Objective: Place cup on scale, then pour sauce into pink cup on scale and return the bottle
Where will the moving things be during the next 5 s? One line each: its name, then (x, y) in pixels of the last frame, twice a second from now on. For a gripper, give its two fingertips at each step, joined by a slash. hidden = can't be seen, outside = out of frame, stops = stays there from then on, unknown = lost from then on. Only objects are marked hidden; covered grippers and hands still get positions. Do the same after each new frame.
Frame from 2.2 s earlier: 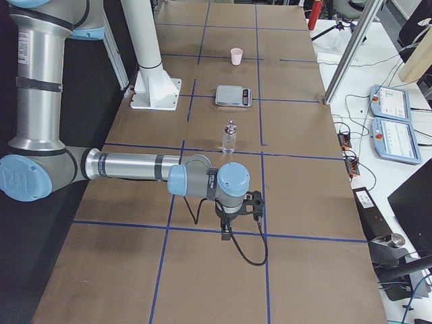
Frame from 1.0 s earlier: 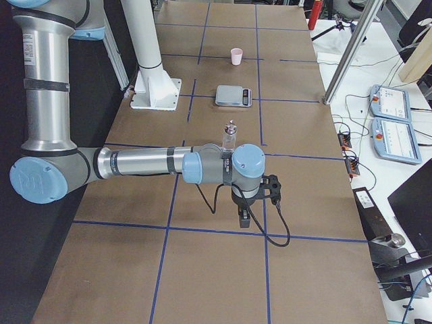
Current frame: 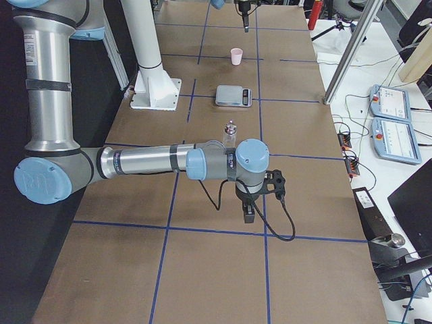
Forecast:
pink cup: (236, 56) (236, 56) (236, 56) (236, 55) (236, 54) (236, 53) (236, 59) (236, 68) (235, 77) (231, 85) (231, 86)
robot's left gripper: (245, 28)/(247, 33) (237, 40)/(239, 45) (235, 44)/(237, 50) (235, 47)/(237, 52) (235, 49)/(237, 54) (236, 52)/(236, 52) (240, 42)/(240, 43) (241, 52)/(241, 53) (232, 74)/(232, 75) (229, 81)/(229, 81) (228, 81)/(228, 82)
robot's right gripper: (244, 194)/(247, 218) (245, 193)/(247, 216) (245, 192)/(248, 216) (246, 192)/(248, 216) (248, 190)/(251, 214) (249, 189)/(252, 213) (251, 187)/(254, 211) stops

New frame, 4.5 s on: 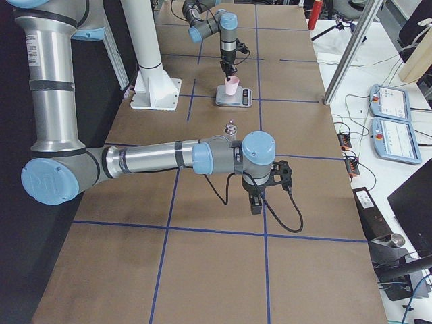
robot's left gripper: (229, 81)/(229, 81) (228, 81)/(228, 82) (227, 81)/(229, 82) (223, 72)/(230, 78) (228, 58)/(235, 63) (246, 40)/(252, 45) (258, 21)/(262, 27) (267, 1)/(266, 9) outside outside outside/(261, 1)
robot's right gripper: (251, 185)/(254, 209) (251, 185)/(254, 209) (251, 185)/(254, 208) (251, 183)/(254, 207) (253, 164)/(255, 188) (241, 123)/(239, 143) (224, 97)/(221, 114) (219, 95)/(215, 110) (215, 105)/(213, 120) (218, 124)/(217, 139) (218, 135)/(218, 150)

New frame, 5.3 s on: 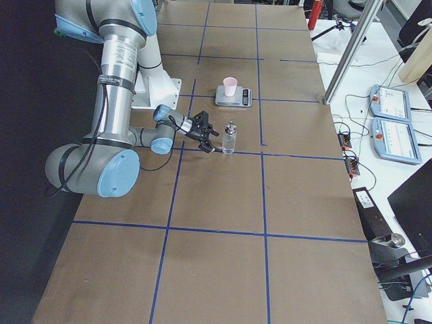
clear glass sauce bottle: (229, 138) (229, 138) (229, 138) (229, 138) (230, 138) (231, 137) (232, 134) (234, 123) (240, 111) (247, 101) (252, 91)
robot's left gripper: outside/(261, 3) outside/(261, 2) outside/(261, 2) outside/(261, 2) outside/(261, 2) outside/(261, 1) outside/(261, 1) outside/(261, 1) outside/(260, 1) outside/(255, 2) outside/(248, 2)
robot's right gripper: (219, 136)/(219, 150) (221, 135)/(221, 149) (223, 133)/(224, 146) (227, 135)/(227, 148) (230, 136)/(231, 148) (232, 135)/(233, 148) (235, 135)/(236, 145) (237, 122)/(239, 131) (244, 108)/(247, 117) (251, 104)/(256, 109) (256, 97)/(261, 99)

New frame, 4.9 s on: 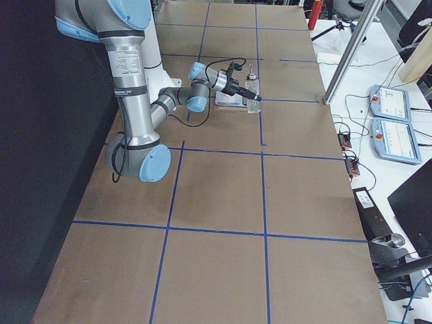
clear glass sauce bottle: (252, 92) (252, 89) (249, 89) (244, 89) (243, 89) (243, 89) (243, 87) (243, 86) (243, 86) (242, 88) (240, 81)
robot's right gripper: (255, 98)/(260, 100) (255, 96)/(261, 96) (249, 95)/(255, 92) (247, 97)/(252, 91) (247, 97)/(251, 88) (247, 95)/(250, 85) (246, 93)/(249, 82) (247, 92)/(250, 80) (247, 91)/(250, 79) (246, 94)/(249, 83) (244, 91)/(248, 84)

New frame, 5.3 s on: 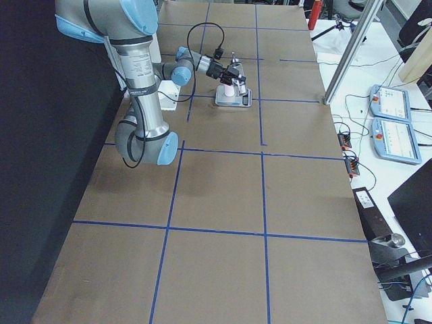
clear glass sauce bottle: (238, 76) (236, 80) (236, 86) (241, 94) (241, 104) (238, 115) (233, 125) (232, 129) (231, 132) (231, 135) (231, 137)
robot's right gripper: (242, 86)/(246, 81) (239, 87)/(243, 86) (239, 91)/(242, 93) (245, 99)/(246, 103) (245, 109)/(244, 115) (242, 122)/(241, 131) (237, 127)/(236, 136) (236, 131)/(235, 139) (235, 135)/(234, 143) (235, 137)/(234, 145) (235, 139)/(233, 148)

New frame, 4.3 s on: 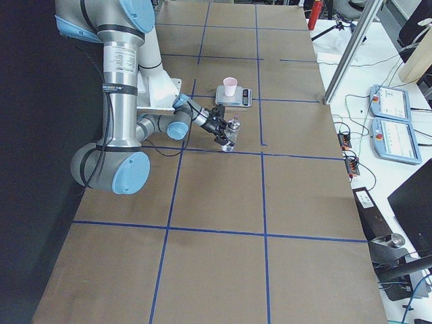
robot's right gripper: (235, 136)/(234, 145) (235, 138)/(234, 147) (235, 140)/(234, 149) (235, 140)/(234, 149) (234, 137)/(232, 149) (231, 133)/(229, 146) (229, 137)/(227, 150) (227, 137)/(225, 150) (221, 134)/(218, 147) (206, 129)/(203, 142) (202, 119)/(196, 133)

